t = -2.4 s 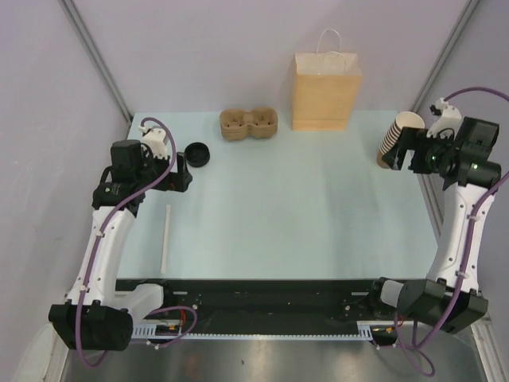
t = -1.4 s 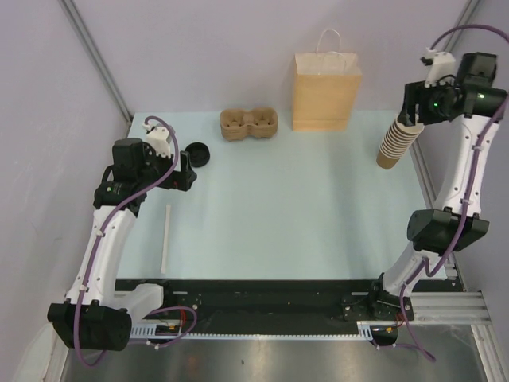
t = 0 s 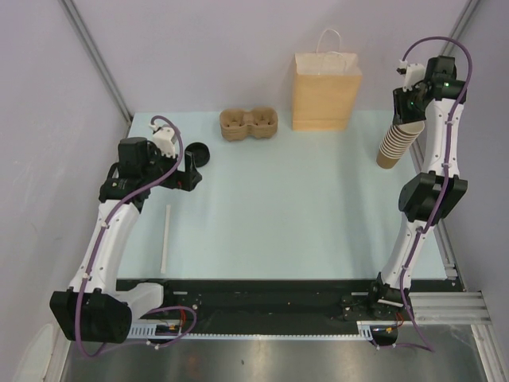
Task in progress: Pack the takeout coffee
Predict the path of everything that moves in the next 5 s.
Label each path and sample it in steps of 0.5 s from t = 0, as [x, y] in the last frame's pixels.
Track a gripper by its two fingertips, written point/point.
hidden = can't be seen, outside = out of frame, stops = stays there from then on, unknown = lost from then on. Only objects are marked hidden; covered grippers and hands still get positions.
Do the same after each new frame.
brown paper cup: [406, 130] [406, 129] [407, 127] hidden hidden hidden hidden hidden [268, 208] stops
robot's left gripper: [176, 171]/[201, 177] [176, 171]/[201, 177] [176, 171]/[201, 177] [176, 167]/[201, 173] [172, 154]/[197, 156] [168, 159]/[191, 158] [170, 159]/[193, 158] [171, 162]/[194, 160] [166, 146]/[188, 146] [178, 146]/[186, 146] [183, 147]/[190, 147]
robot's right gripper: [395, 123]/[403, 122] [398, 122]/[399, 122] [405, 115]/[405, 115] [405, 90]/[405, 90] [281, 182]/[281, 182] [257, 212]/[257, 212] [256, 215]/[256, 215] [258, 218]/[261, 213] [263, 188]/[276, 169] [286, 162]/[306, 146] [285, 167]/[305, 151]

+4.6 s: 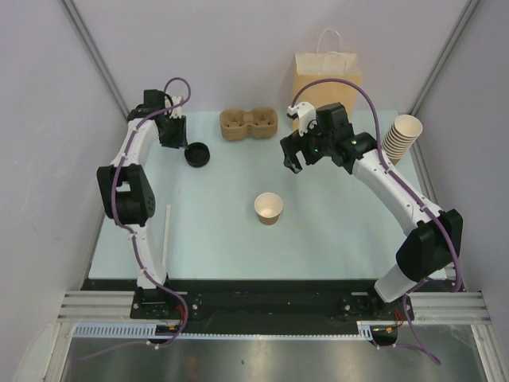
black cup lid: [197, 154] [197, 154] [197, 154] [197, 154] [197, 153] [197, 152] [197, 150] [213, 151] [236, 155] [259, 159] [255, 154]
robot's left gripper: [180, 147]/[188, 147] [183, 147]/[190, 148] [185, 149]/[192, 150] [184, 148]/[191, 149] [186, 150]/[190, 150] [188, 149]/[188, 149] [189, 149]/[189, 149] [187, 140]/[187, 140] [209, 122]/[209, 122] [262, 153]/[262, 153] [258, 149]/[258, 149]
robot's right gripper: [285, 164]/[306, 147] [285, 167]/[305, 151] [285, 168]/[305, 152] [284, 169]/[304, 153] [282, 171]/[301, 155] [281, 171]/[301, 155] [280, 172]/[299, 155] [284, 182]/[300, 165] [279, 145]/[293, 131] [288, 135]/[302, 121] [278, 144]/[284, 133]

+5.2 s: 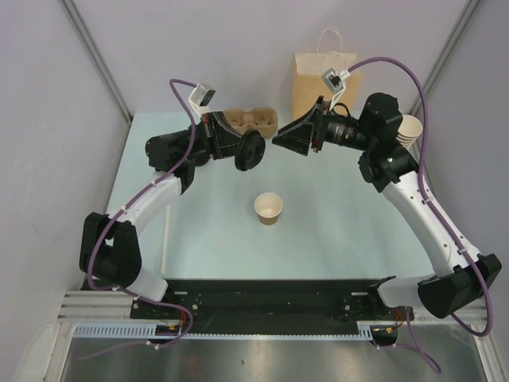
black cup lid: [250, 150] [249, 144] [248, 143] [251, 139] [266, 149] [271, 177] [267, 197] [267, 197] [267, 201] stops
robot's left gripper: [257, 146]/[257, 146] [256, 140]/[256, 140] [256, 140]/[256, 140] [256, 139]/[255, 139] [219, 132]/[226, 136] [175, 141]/[200, 143] [199, 175]/[218, 174] [207, 180]/[223, 177] stops
robot's right gripper: [272, 139]/[277, 132] [263, 141]/[266, 137] [259, 141]/[261, 139] [260, 138]/[260, 138] [279, 139]/[279, 139] [274, 181]/[274, 181] [277, 187]/[277, 187] [275, 188]/[275, 188] stops

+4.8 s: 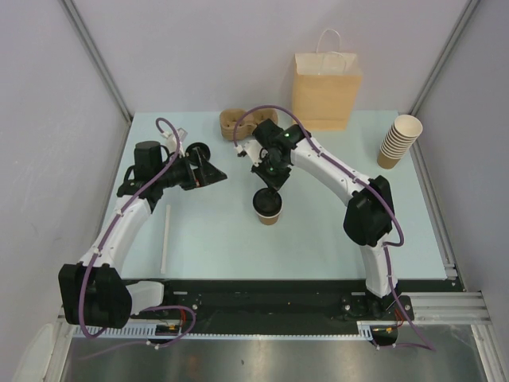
robot's left gripper: [210, 180]/[226, 176] [211, 181]/[227, 177] [212, 181]/[228, 177] [212, 181]/[228, 177] [212, 181]/[228, 177] [215, 183]/[230, 179] [247, 195]/[251, 196] [266, 208]/[266, 208] [268, 212]/[268, 212] stops
robot's right gripper: [273, 192]/[273, 192] [274, 192]/[274, 192] [275, 192]/[275, 192] [275, 194]/[275, 194] [273, 196]/[275, 194] [272, 194]/[279, 186] [284, 178]/[285, 177] [265, 201]/[265, 201] [266, 207]/[266, 207] stops

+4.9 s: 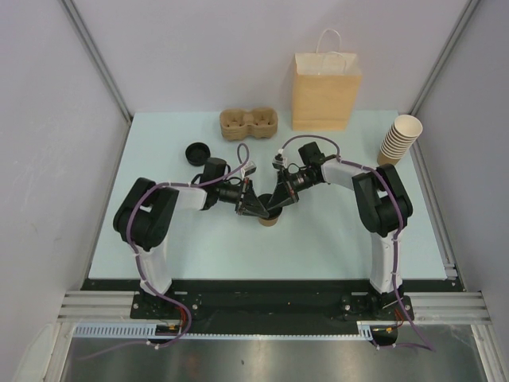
robot's left gripper: [268, 216]/[268, 216] [268, 215]/[268, 215] [271, 202]/[271, 202] [270, 199]/[270, 199] [270, 209]/[270, 209] [270, 211]/[270, 211] [269, 211]/[269, 211] [269, 210]/[269, 210] [270, 204]/[272, 203] [245, 162]/[258, 171] [224, 157]/[243, 175]
robot's right gripper: [268, 209]/[268, 209] [267, 209]/[267, 209] [268, 195]/[268, 195] [271, 193]/[271, 193] [266, 196]/[266, 196] [266, 199]/[266, 199] [267, 199]/[267, 199] [266, 199]/[266, 199] [263, 182]/[263, 183] [307, 122]/[319, 117] [336, 99]/[362, 84]

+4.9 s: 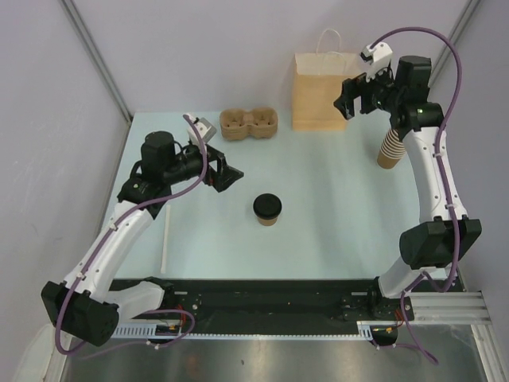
brown paper cup: [268, 208] [268, 208] [268, 208] [268, 208] [268, 208] [268, 208] [268, 208] [268, 208] [265, 207] [236, 186] [211, 171]
black cup lid: [268, 205] [268, 205] [268, 205] [268, 205] [268, 205] [268, 205] [268, 205] [268, 205] [265, 204] [236, 182] [210, 167]
robot's left gripper: [224, 156]/[243, 173] [223, 154]/[243, 168] [249, 169]/[264, 187] [257, 190]/[270, 211] [260, 190]/[273, 211] [260, 193]/[273, 214] [261, 194]/[273, 215] [262, 196]/[273, 214] [259, 194]/[270, 211] [235, 175]/[248, 190] [190, 158]/[207, 169]
robot's right gripper: [335, 103]/[360, 89] [326, 86]/[350, 70] [299, 101]/[320, 85] [300, 106]/[320, 92] stops

